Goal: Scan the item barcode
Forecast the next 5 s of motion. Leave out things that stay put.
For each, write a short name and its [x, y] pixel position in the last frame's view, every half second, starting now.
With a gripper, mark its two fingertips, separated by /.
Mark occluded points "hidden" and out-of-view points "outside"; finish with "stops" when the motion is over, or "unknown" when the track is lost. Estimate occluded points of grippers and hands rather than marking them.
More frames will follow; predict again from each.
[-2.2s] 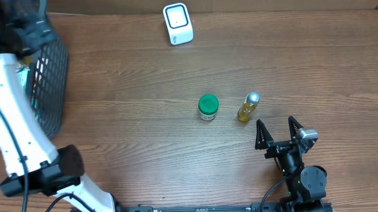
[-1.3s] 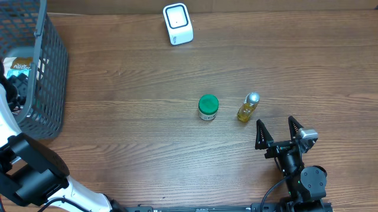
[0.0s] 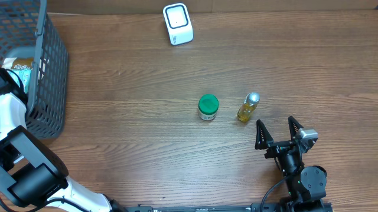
small teal tissue pack: hidden hidden hidden [44, 45] [126, 56] [194, 74] [204, 91] [210, 101] stops
robot's left gripper: [29, 121]/[43, 108] [36, 116]/[39, 113] [4, 77]/[6, 75] [38, 50]/[39, 48] [121, 51]/[123, 50] [196, 76]/[197, 76] [208, 98]/[209, 98] [205, 104]/[211, 101] [203, 102]/[213, 97] [198, 103]/[210, 98] [185, 100]/[196, 99]

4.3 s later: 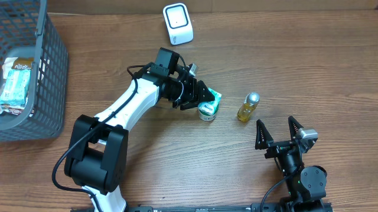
robot's left gripper: [202, 103]/[213, 98] [193, 102]/[204, 99] [179, 97]/[189, 96] [183, 98]/[194, 97] [183, 104]/[193, 104] [186, 107]/[194, 107] [188, 113]/[196, 114] [184, 106]/[189, 106] [189, 102]/[189, 102] [193, 103]/[193, 103] [199, 107]/[199, 107]

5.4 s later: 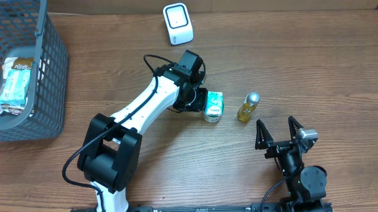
long teal wipes packet: [15, 87] [15, 87] [15, 87] [15, 87] [15, 87] [15, 87] [17, 87] [16, 85] [8, 82] hidden hidden
robot's left gripper: [201, 108]/[201, 108] [151, 57]/[155, 56] outside outside outside/[27, 76] [3, 89]/[33, 83] [0, 89]/[31, 84] [11, 96]/[31, 93] [9, 90]/[21, 87] outside outside

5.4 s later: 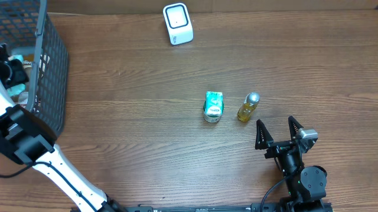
long teal wipes packet: [15, 76] [21, 81] [22, 82] [22, 82] [20, 79] hidden hidden [149, 73] [168, 90] [180, 103] [177, 105]
brown and cream snack bag: [21, 82] [21, 82] [21, 82] [21, 82] [20, 79] [10, 65] [21, 55] [117, 67] [171, 88] [179, 101] [175, 104]
robot's left gripper: [17, 84]/[30, 79] [12, 89]/[40, 80] [14, 94]/[42, 86] [23, 92]/[31, 91] [16, 86]/[23, 84] outside [11, 49]/[21, 44] [121, 66]/[129, 65] [171, 100]/[178, 99] [170, 109]/[177, 108] [167, 111]/[180, 109]

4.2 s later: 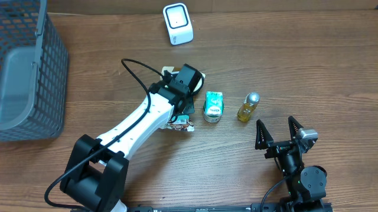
long teal wipes packet: [181, 102] [179, 104] [176, 106] [173, 108] [167, 108] [164, 108] [164, 108] [165, 109] stops
brown and cream snack bag: [181, 99] [178, 102] [174, 105] [170, 108] [163, 108] [160, 108] stops
robot's left gripper: [173, 106]/[180, 105] [170, 109]/[177, 108] [163, 111]/[184, 107] [166, 110]/[180, 108] [159, 111]/[171, 109] [159, 110]/[166, 109] [156, 105]/[163, 105] [151, 110]/[159, 109] [150, 119]/[154, 118] [151, 110]/[158, 109] [155, 115]/[161, 114]

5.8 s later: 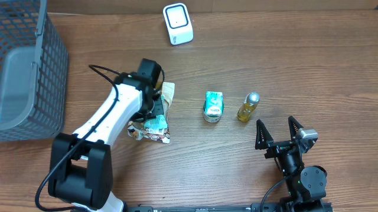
long teal wipes packet: [156, 112] [147, 112] [149, 112] [150, 111] [152, 112] [167, 110] [178, 109] stops
brown and cream snack bag: [151, 112] [151, 112] [151, 112] [151, 112] [151, 112] [166, 110] [178, 109] stops
robot's left gripper: [148, 115]/[148, 114] [140, 112]/[140, 112] [133, 115]/[148, 113] [124, 109]/[147, 104] [135, 113]/[152, 110] [155, 110]/[166, 108] [170, 108]/[181, 105] [164, 95]/[180, 91] [105, 98]/[128, 88] [86, 103]/[114, 89] [86, 103]/[113, 89]

